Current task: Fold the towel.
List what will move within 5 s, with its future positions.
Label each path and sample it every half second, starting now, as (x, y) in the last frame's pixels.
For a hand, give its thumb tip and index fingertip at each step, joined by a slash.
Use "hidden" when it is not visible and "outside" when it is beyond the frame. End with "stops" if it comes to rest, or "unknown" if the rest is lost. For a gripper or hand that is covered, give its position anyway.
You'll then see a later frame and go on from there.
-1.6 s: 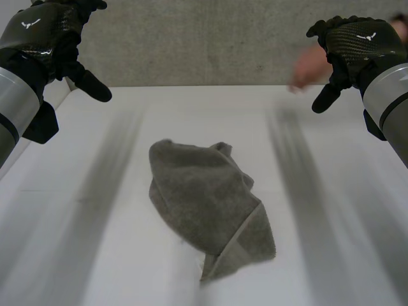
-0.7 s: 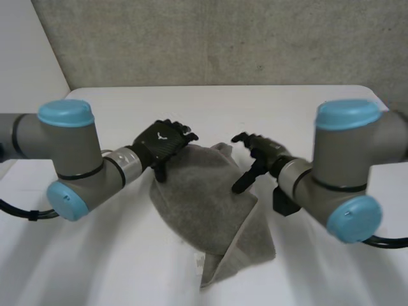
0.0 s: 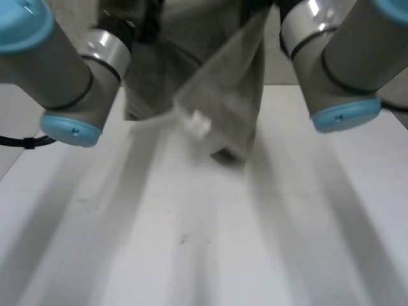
gray towel: (201, 70) (196, 108) (191, 146) (187, 177) (184, 174) (181, 127) (199, 108) (201, 143) (190, 151) (184, 155) (184, 155)
left robot hand: (149, 38)/(157, 25) (144, 97)/(160, 76) (140, 156)/(163, 126) (136, 205)/(165, 170) (136, 201)/(160, 176) (114, 107)/(129, 92) (105, 70)/(114, 54) (112, 119)/(119, 99) (95, 135)/(101, 116) (84, 145)/(90, 125) (84, 145)/(90, 125)
right robot hand: (253, 10)/(245, 16) (257, 83)/(244, 71) (261, 156)/(243, 126) (260, 215)/(240, 172) (245, 205)/(229, 171) (255, 105)/(243, 93) (277, 60)/(265, 48) (272, 119)/(259, 97) (259, 159)/(245, 127) (254, 176)/(241, 141) (260, 158)/(251, 133)

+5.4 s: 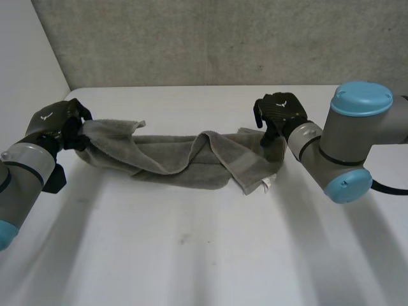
gray towel: (184, 155) (184, 156) (183, 156) (182, 156) (182, 156) (182, 156) (182, 156) (186, 156) (219, 144) (222, 90) (211, 165)
left robot hand: (84, 145)/(90, 125) (84, 147)/(90, 127) (84, 148)/(91, 128) (85, 149)/(91, 129) (85, 149)/(91, 129) (85, 150)/(92, 130) (86, 150)/(92, 131) (90, 154)/(97, 134) (106, 167)/(115, 147) outside (114, 182)/(129, 152)
right robot hand: (265, 143)/(259, 126) (263, 170)/(252, 145) (258, 183)/(246, 155) (254, 169)/(245, 147) (252, 177)/(239, 149) (249, 171)/(233, 124) (242, 167)/(231, 147) (272, 131)/(259, 113) (310, 171)/(293, 159) outside (307, 195)/(288, 181)

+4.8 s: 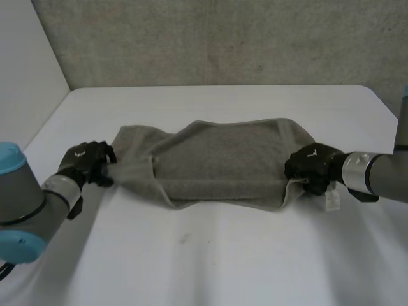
gray towel: (210, 164) (212, 168) (212, 168) (212, 168) (236, 133) (233, 73) (223, 50) (223, 153) stops
left robot hand: (109, 182)/(114, 161) (122, 182)/(152, 138) (128, 198)/(158, 170) (128, 200)/(157, 176) (78, 98)/(96, 74) outside outside (112, 161)/(122, 143) (113, 164)/(123, 145) (112, 165)/(122, 147) (111, 169)/(121, 151)
right robot hand: (307, 189)/(289, 176) (307, 203)/(288, 189) (308, 205)/(289, 191) (308, 204)/(289, 190) (360, 101)/(340, 83) outside outside (313, 184)/(296, 168) (316, 198)/(298, 168) (309, 192)/(292, 157) (331, 182)/(319, 163)

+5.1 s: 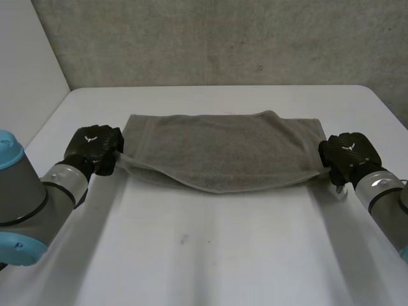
gray towel: (225, 152) (233, 131) (234, 144) (226, 51) (226, 123) (227, 167) (229, 168) (232, 170) (232, 171) stops
left robot hand: (110, 170)/(120, 152) (69, 104)/(82, 83) (87, 136)/(100, 120) outside outside (93, 189)/(108, 169) (113, 170)/(130, 140) (132, 150)/(153, 111) (132, 159)/(153, 112) (127, 175)/(147, 121) (125, 181)/(144, 124)
right robot hand: (335, 180)/(324, 164) (390, 105)/(374, 93) (381, 135)/(360, 120) outside outside (370, 190)/(347, 171) (355, 170)/(333, 140) (340, 150)/(320, 108) (343, 163)/(326, 129) (350, 184)/(336, 163) (340, 194)/(323, 172)

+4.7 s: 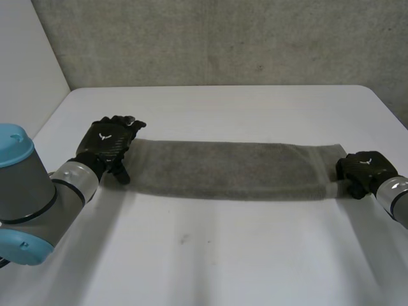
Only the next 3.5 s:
gray towel: (231, 171) (229, 174) (227, 177) (224, 180) (209, 177) (200, 178) (198, 182) (194, 183)
left robot hand: (126, 182)/(145, 125) (125, 181)/(144, 124) (125, 180)/(144, 123) (124, 180)/(143, 122) (123, 179)/(141, 120) (134, 167)/(149, 107) (161, 172)/(169, 115) (173, 203)/(177, 153)
right robot hand: (353, 193)/(340, 177) (331, 195)/(312, 168) (309, 198)/(284, 159) (286, 201)/(256, 150) (230, 188)/(206, 152) (216, 177)/(193, 138) (242, 179)/(219, 124) (238, 187)/(221, 136)

